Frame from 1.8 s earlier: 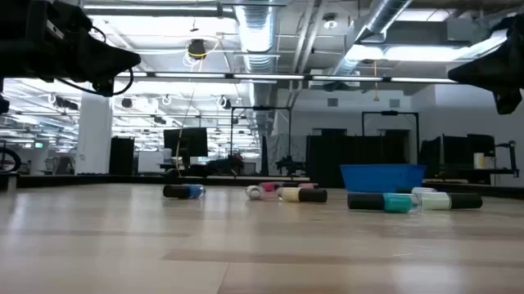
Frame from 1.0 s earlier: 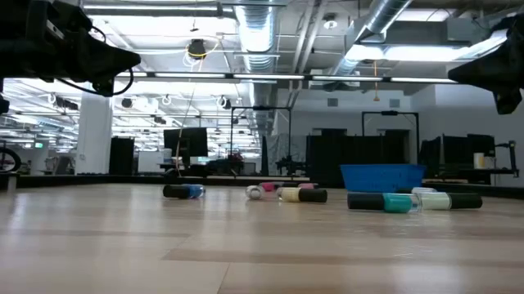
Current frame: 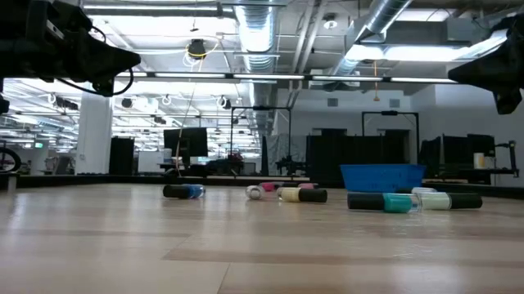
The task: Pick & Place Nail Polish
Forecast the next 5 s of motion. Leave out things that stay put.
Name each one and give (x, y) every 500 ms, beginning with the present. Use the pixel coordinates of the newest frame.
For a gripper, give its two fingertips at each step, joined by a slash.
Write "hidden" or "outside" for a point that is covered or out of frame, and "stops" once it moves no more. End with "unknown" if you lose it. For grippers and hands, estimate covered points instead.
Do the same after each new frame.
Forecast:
right gripper: (448, 73)/(449, 77) (448, 72)/(449, 76) (444, 72)/(449, 76) (430, 41)/(438, 50) outside outside outside outside outside outside outside

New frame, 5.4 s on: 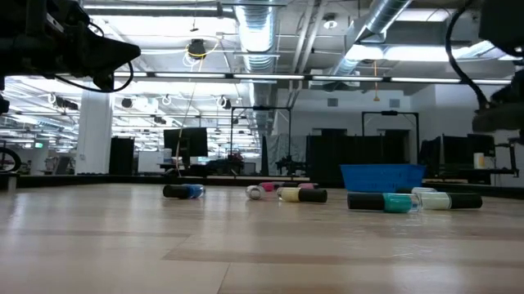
gray nail polish bottle with black cap: hidden hidden hidden hidden hidden hidden hidden (473, 195) (463, 197) (463, 197) (458, 187)
right gripper: outside outside outside outside outside outside outside (474, 193)/(494, 192) (432, 176)/(458, 176) (449, 198)/(458, 195) (451, 190)/(458, 187)

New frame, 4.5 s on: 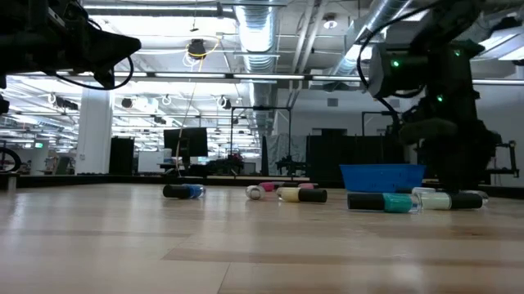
gray nail polish bottle with black cap: (463, 197) (458, 187) (453, 177) (387, 133) (377, 162) hidden hidden hidden hidden hidden hidden
right gripper: (449, 198)/(458, 195) (451, 190)/(458, 187) (453, 181)/(458, 179) (385, 135)/(391, 134) (378, 164)/(384, 163) (375, 174)/(385, 172) (376, 136)/(393, 138) (412, 70)/(427, 81) outside outside outside

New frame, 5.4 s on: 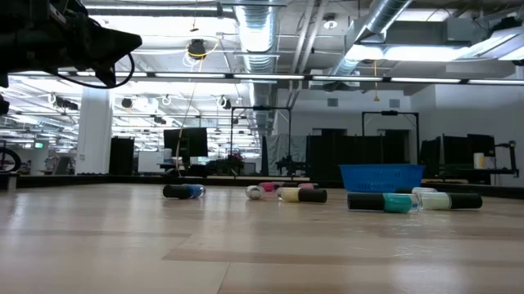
dark nail polish bottle with black cap: hidden hidden hidden hidden hidden (421, 140) (382, 139) hidden hidden hidden hidden
right gripper: outside outside outside outside outside (411, 141)/(417, 140) (375, 141)/(381, 141) (373, 171)/(378, 171) (375, 163)/(389, 163) (410, 127)/(432, 131) (456, 97)/(488, 107)

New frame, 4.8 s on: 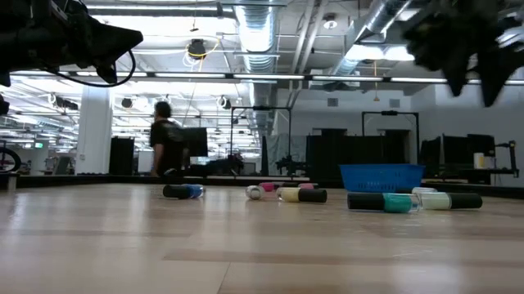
right gripper: (456, 97)/(488, 107) outside outside outside outside outside outside outside (389, 150)/(395, 149) (388, 167)/(394, 166) (387, 173)/(397, 171)

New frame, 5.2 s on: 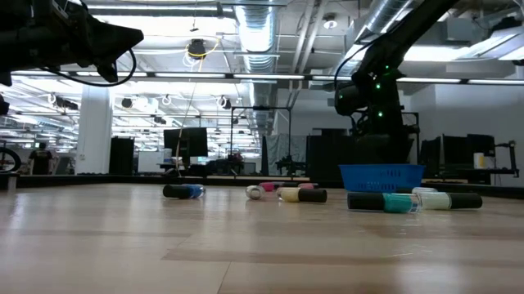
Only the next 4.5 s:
white nail polish bottle with black cap: (417, 194) (417, 194) (417, 194) (417, 194) (416, 194) (401, 181) (354, 134) (377, 137) (385, 149) (391, 158)
right gripper: (386, 173)/(398, 171) (383, 140)/(397, 141) (408, 152)/(424, 152) (413, 184)/(429, 185) (419, 196)/(428, 194) (406, 184)/(413, 182) (356, 136)/(364, 134) (378, 139)/(386, 137) (386, 151)/(393, 149) (394, 163)/(400, 160)

